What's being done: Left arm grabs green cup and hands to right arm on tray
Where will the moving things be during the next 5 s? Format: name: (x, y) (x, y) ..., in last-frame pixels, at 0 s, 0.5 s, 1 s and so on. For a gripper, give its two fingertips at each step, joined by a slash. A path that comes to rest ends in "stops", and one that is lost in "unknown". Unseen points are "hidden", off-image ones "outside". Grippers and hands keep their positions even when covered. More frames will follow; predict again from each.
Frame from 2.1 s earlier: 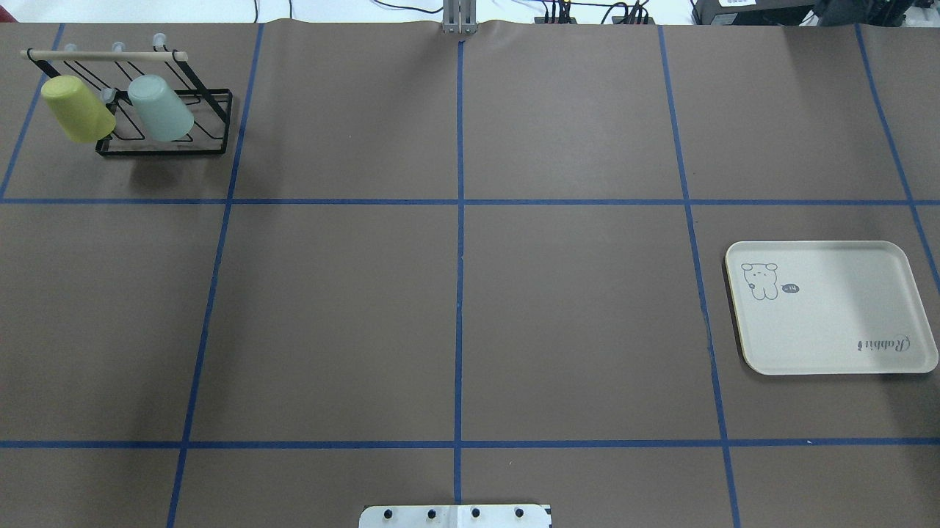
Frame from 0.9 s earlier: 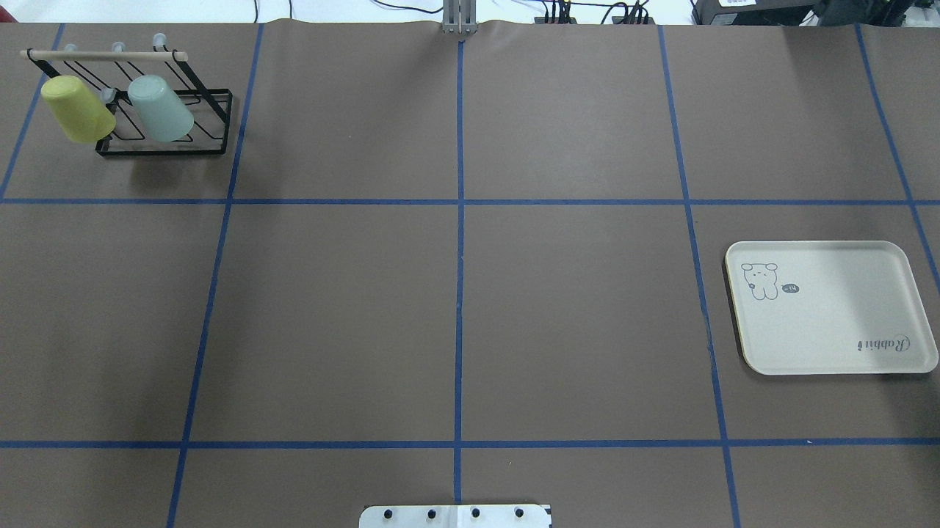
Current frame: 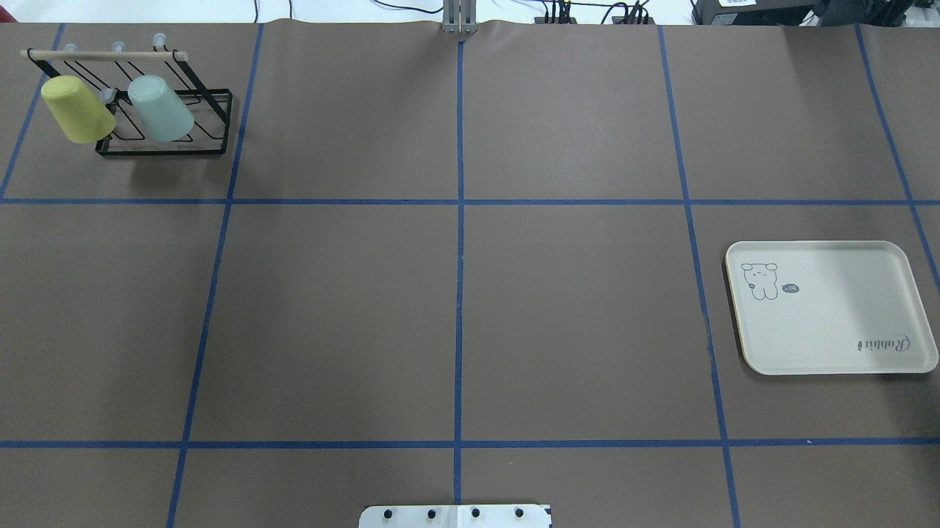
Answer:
robot's left gripper: outside (16, 38)/(72, 53) (83, 49)/(141, 65) (111, 84)/(166, 100) (122, 93)/(175, 110) (129, 90)/(182, 106) (128, 92)/(180, 108) (131, 95)/(178, 110) (135, 95)/(178, 109) (137, 93)/(175, 105) (134, 86)/(171, 98)

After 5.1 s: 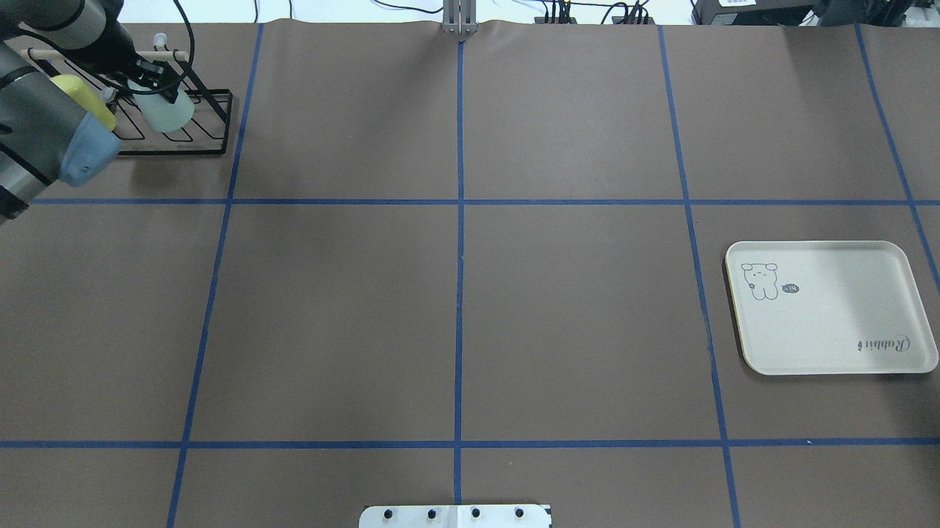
pale green cup: (160, 98) (155, 77) (154, 68) (171, 56) (198, 52) (238, 79) (278, 106) (315, 132) (343, 160) (380, 199) (394, 196)
robot's left gripper: (133, 84)/(171, 95) (126, 61)/(165, 73) (117, 46)/(160, 58) (133, 38)/(175, 43) (165, 39)/(202, 33) (223, 72)/(254, 57) (256, 106)/(284, 84) (285, 136)/(309, 109) (317, 171)/(335, 140) (360, 211)/(375, 176) (371, 209)/(377, 161)
robot's right gripper: outside outside outside outside outside (860, 116)/(904, 143) (795, 90)/(833, 125) (699, 94)/(728, 135) (642, 76)/(658, 128) (623, 81)/(617, 142) (589, 132)/(574, 191)

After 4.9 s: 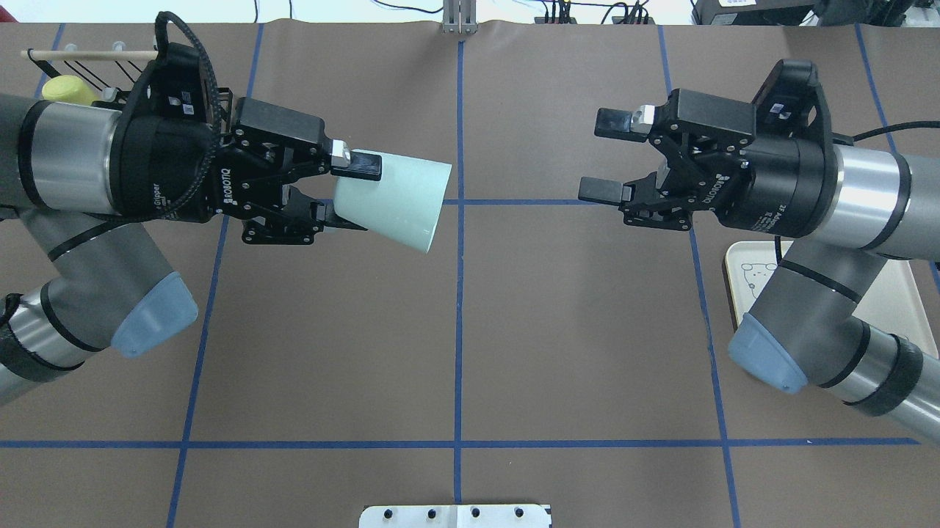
pale green cup: (392, 198) (399, 190) (406, 197) (410, 197) (414, 198) (416, 197) (418, 198) (419, 200) (420, 201) (420, 199) (424, 189)
robot's left gripper: (369, 212)/(378, 167) (378, 207)/(379, 155) (385, 214)/(388, 164) (389, 215)/(392, 165) (393, 215)/(396, 165) (396, 214)/(400, 164) stops
robot's right gripper: (595, 123)/(580, 182) (564, 144)/(549, 204) (528, 148)/(519, 209) (502, 123)/(498, 189) (494, 120)/(491, 187) (481, 130)/(481, 197) (458, 123)/(464, 193) (443, 121)/(451, 185) (439, 126)/(447, 180) (433, 141)/(438, 168) (433, 148)/(436, 167)

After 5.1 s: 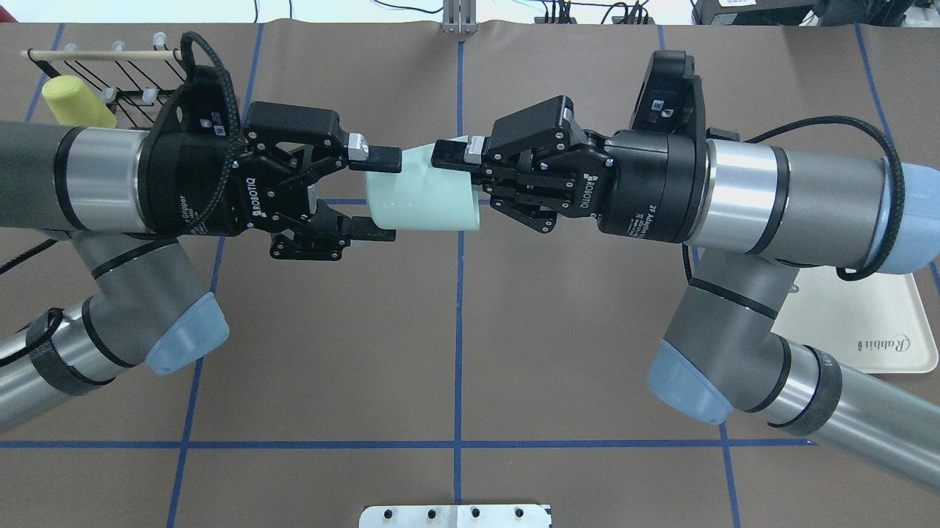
pale green cup: (425, 188) (441, 190) (483, 181) (549, 161) (616, 140) (692, 162) (781, 204) (840, 243) (853, 257) (850, 267) (835, 275)
robot's left gripper: (397, 222)/(400, 164) (387, 223)/(391, 152) (378, 222)/(383, 158) (373, 221)/(383, 169) (350, 219)/(378, 190) (297, 202)/(335, 190) (191, 174)/(236, 176) (27, 173)/(77, 191) outside outside outside
robot's right gripper: (434, 152)/(436, 166) (449, 168)/(449, 170) (485, 134)/(486, 136) (534, 110)/(535, 112) (606, 109)/(607, 110) (672, 140)/(674, 141) (760, 190)/(762, 190) (814, 233)/(816, 233) (835, 255)/(837, 254) (829, 263)/(831, 263) (814, 273)/(819, 273)

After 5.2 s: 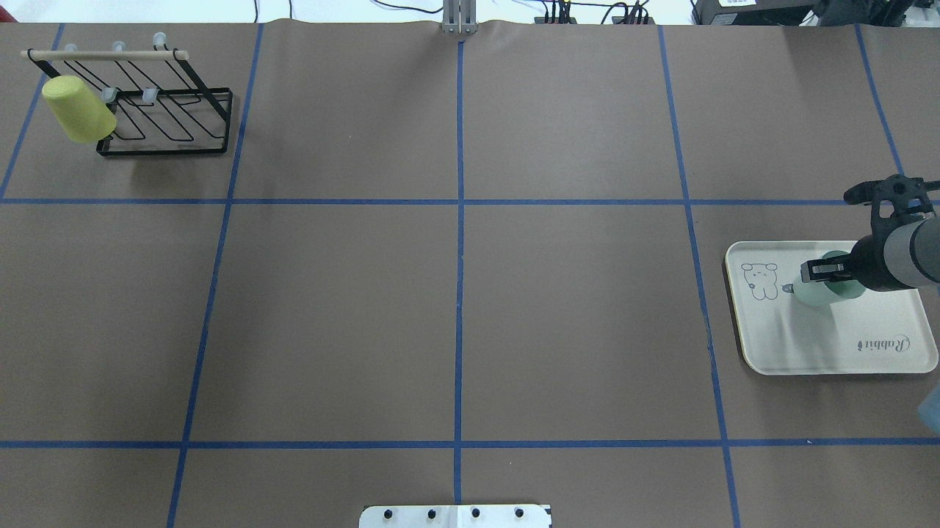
robot's right gripper: (805, 274)/(826, 272) (822, 255)/(880, 248) (906, 221)/outside outside outside outside stops

